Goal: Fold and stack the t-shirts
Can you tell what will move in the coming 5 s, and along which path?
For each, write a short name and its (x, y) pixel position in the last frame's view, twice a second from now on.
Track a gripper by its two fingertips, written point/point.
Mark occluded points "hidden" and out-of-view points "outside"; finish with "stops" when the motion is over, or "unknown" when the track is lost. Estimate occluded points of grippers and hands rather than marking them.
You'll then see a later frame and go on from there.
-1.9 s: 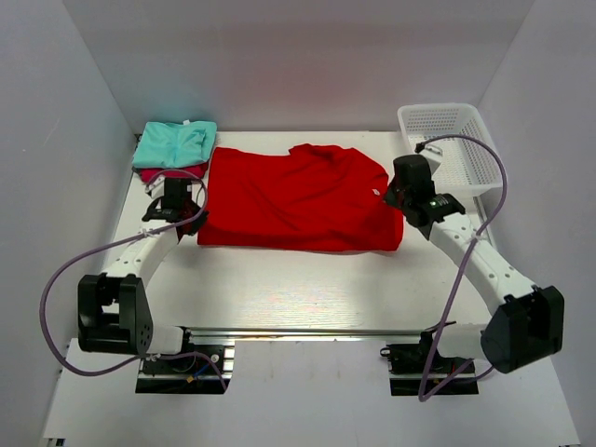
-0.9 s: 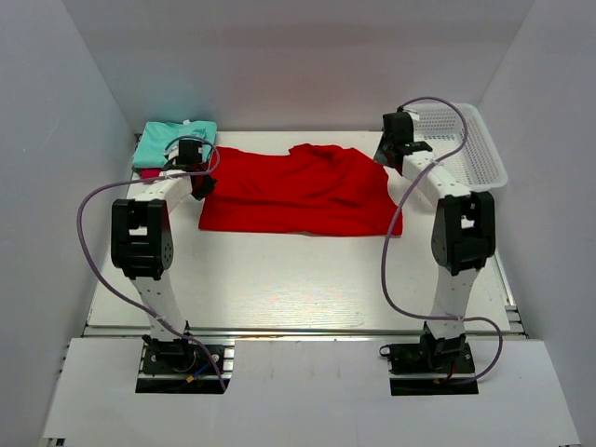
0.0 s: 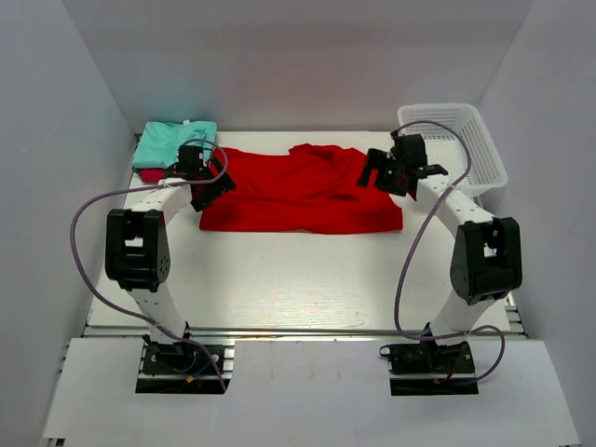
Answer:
red t-shirt: (300, 192) (301, 197) (307, 245) (308, 249) (308, 249) (308, 249) (309, 248) (309, 248) stops
robot's left gripper: (212, 203)/(234, 189) (219, 217)/(240, 204) (216, 272)/(240, 258) (212, 247)/(236, 234) (211, 246)/(236, 234) (211, 246)/(235, 234) (209, 246)/(234, 234) (211, 247)/(236, 236) (220, 250)/(243, 239) stops
robot's right gripper: (359, 183)/(383, 189) (365, 213)/(387, 223) (379, 272)/(402, 285) (365, 262)/(388, 271) (345, 260)/(366, 268) (337, 237)/(358, 243) (333, 213)/(357, 212) (333, 195)/(358, 186) (300, 190)/(316, 174) (310, 191)/(310, 191) (330, 174)/(330, 174)

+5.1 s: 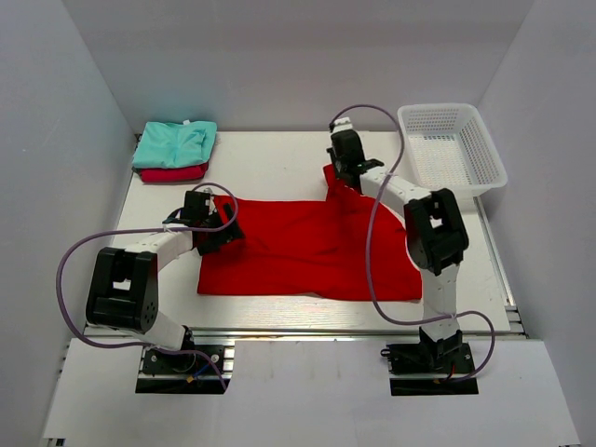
red t-shirt: (312, 243) (312, 243) (312, 243) (312, 243) (312, 243) (312, 243) (312, 242) (313, 234) stops
robot's right gripper: (343, 166)/(343, 166) (356, 149)/(356, 149) (307, 164)/(325, 158) (340, 162)/(358, 162) (340, 170)/(356, 167) (341, 172)/(344, 171) (352, 172)/(352, 172) (367, 145)/(367, 145) (347, 148)/(364, 140) (365, 188)/(391, 188) (368, 216)/(392, 224)

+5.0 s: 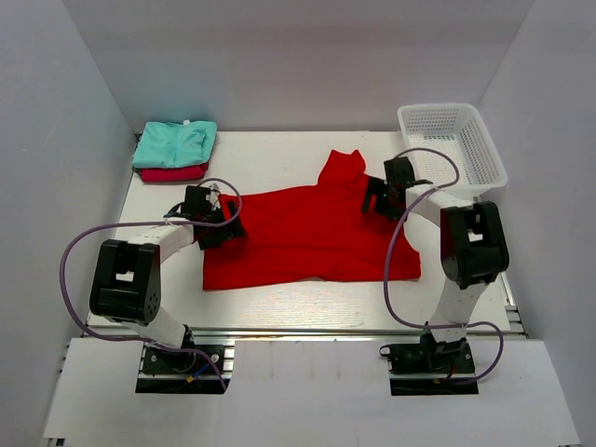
robot's left gripper: (222, 243)/(246, 235) (219, 223)/(244, 215) (208, 196)/(233, 188) (208, 200)/(228, 192) (231, 194)/(231, 194) (223, 177)/(223, 177) (225, 177)/(225, 177) (222, 190)/(222, 190) (213, 194)/(213, 194) (214, 204)/(214, 204) (192, 230)/(217, 224)
robot's right gripper: (364, 212)/(389, 218) (378, 234)/(404, 244) (371, 181)/(397, 185) (359, 157)/(382, 157) (364, 157)/(364, 157) (376, 135)/(376, 135) (377, 139)/(377, 139) (389, 158)/(389, 158) (406, 187)/(406, 187) (413, 207)/(413, 207) (413, 244)/(414, 244)

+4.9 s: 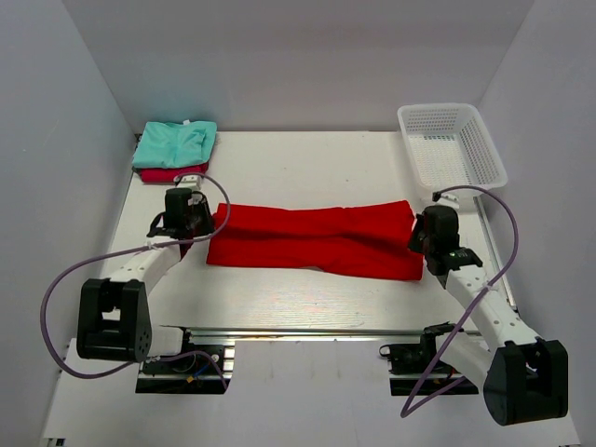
red t-shirt: (315, 239) (315, 239) (315, 239) (313, 238) (308, 232) (308, 230) (309, 229) (309, 229) (332, 214) stops
robot's left gripper: (206, 222)/(212, 221) (180, 231)/(206, 217) (232, 226)/(254, 219) (224, 253)/(248, 244) (259, 279)/(283, 276) (291, 309)/(312, 316) (275, 265)/(302, 275) (222, 257)/(252, 251) (243, 262)/(271, 262) (275, 279)/(298, 285) (287, 287)/(304, 293)
robot's right gripper: (415, 237)/(415, 237) (399, 252)/(421, 260) (368, 232)/(391, 238) (360, 223)/(381, 234) (336, 181)/(355, 189) (327, 168)/(347, 169) (318, 173)/(343, 168) (305, 236)/(329, 232) (334, 214)/(358, 211) (348, 254)/(374, 252) (345, 289)/(366, 292)

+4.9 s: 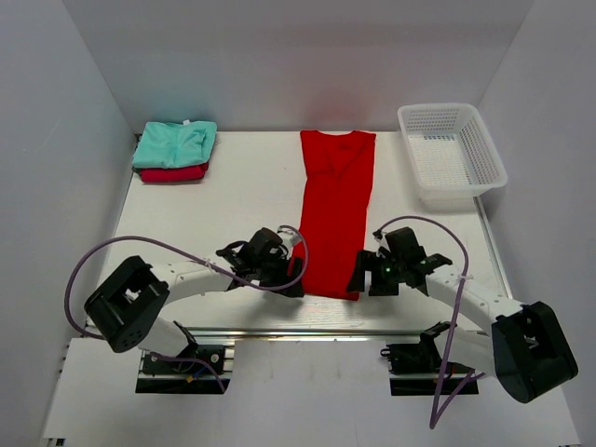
red t-shirt: (332, 214) (333, 214) (334, 216) (333, 221) (332, 219) (332, 206) (332, 196) (332, 194) stops
robot's left gripper: (286, 288)/(303, 294) (299, 290)/(299, 290) (300, 288)/(300, 288) (297, 306)/(297, 306) (303, 277)/(303, 277) (300, 231)/(300, 231) (303, 191)/(303, 191) (308, 174)/(308, 174) (308, 163)/(308, 163) (296, 158)/(316, 166) (287, 177)/(311, 184)
robot's right gripper: (346, 289)/(368, 293) (345, 289)/(355, 291) (350, 288)/(350, 288) (351, 295)/(351, 295) (351, 276)/(351, 276) (352, 245)/(352, 245) (356, 213)/(356, 213) (360, 196)/(360, 196) (361, 188)/(361, 188) (352, 176)/(369, 183) (346, 187)/(367, 193)

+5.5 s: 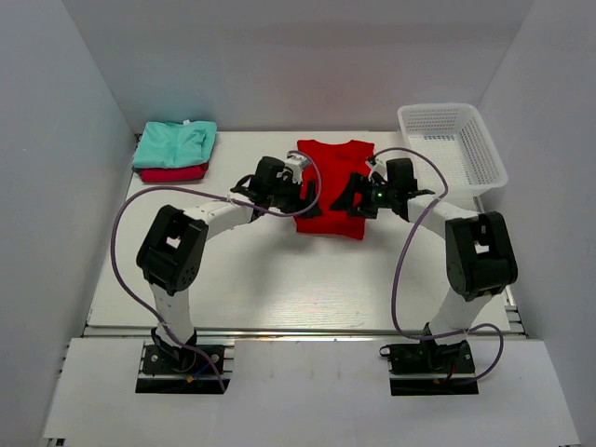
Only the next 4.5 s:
red t-shirt: (333, 189) (337, 207) (341, 223) (343, 228) (344, 228) (343, 227) (339, 220) stops
robot's left gripper: (304, 207)/(322, 213) (306, 227)/(321, 233) (291, 267)/(308, 277) (308, 202)/(326, 210) (319, 211)/(320, 211) (321, 204)/(321, 204) (310, 186)/(333, 195) (271, 199)/(299, 207) (307, 245)/(322, 256) (306, 255)/(319, 266)
robot's right gripper: (330, 207)/(346, 213) (340, 220)/(356, 230) (345, 266)/(365, 269) (358, 230)/(382, 234) (356, 227)/(377, 231) (356, 227)/(377, 230) (357, 225)/(378, 227) (328, 205)/(346, 199) (304, 211)/(316, 204) (310, 221)/(310, 221)

